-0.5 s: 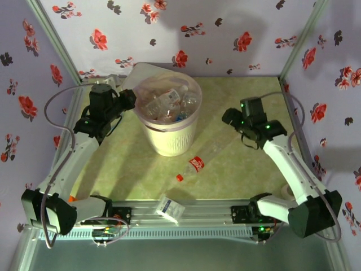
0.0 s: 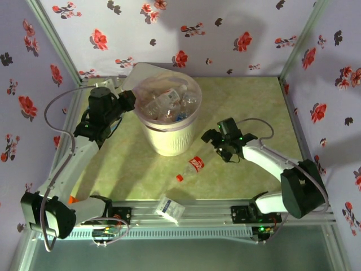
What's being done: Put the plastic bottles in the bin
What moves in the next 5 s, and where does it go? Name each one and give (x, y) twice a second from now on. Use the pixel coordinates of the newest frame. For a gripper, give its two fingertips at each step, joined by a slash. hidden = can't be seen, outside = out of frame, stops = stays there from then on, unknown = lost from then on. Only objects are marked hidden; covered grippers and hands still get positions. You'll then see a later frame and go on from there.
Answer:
clear cola bottle with red label: (208, 154) (215, 146) (221, 138) (228, 129) (212, 85) (194, 82) (178, 102) (173, 106) stops
robot's left gripper: (132, 93)/(132, 93) (132, 93)/(132, 92) (135, 92)/(135, 92) (136, 92)/(136, 92) (139, 90)/(139, 90) stops
robot's right gripper: (206, 139)/(219, 153) (205, 144)/(216, 155) (219, 130)/(226, 137) (233, 117)/(242, 122) (252, 53)/(264, 56) (192, 63)/(203, 61) (175, 92)/(185, 88) (168, 104)/(176, 96) (169, 106)/(186, 92) (182, 75)/(193, 70) (174, 81)/(182, 79)

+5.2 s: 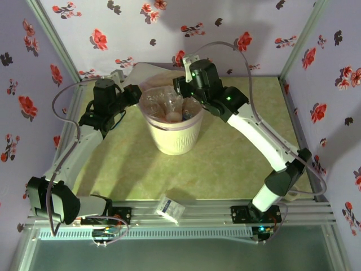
robot's left gripper: (140, 89)/(140, 89) (140, 89)/(140, 89) (140, 89)/(140, 89) (140, 89)/(140, 89) (141, 89)/(141, 89) (140, 91)/(140, 91) (134, 90)/(143, 86) (131, 90)/(143, 86) (131, 93)/(143, 89) (103, 87)/(124, 82) (90, 132)/(110, 123)
robot's right gripper: (177, 80)/(185, 78) (174, 81)/(195, 72) (177, 78)/(190, 74) (179, 74)/(192, 72) (187, 76)/(202, 75) (187, 71)/(207, 69) (183, 79)/(201, 74) (183, 77)/(201, 75) (190, 70)/(212, 69) (226, 86)/(249, 88) (239, 119)/(260, 123)

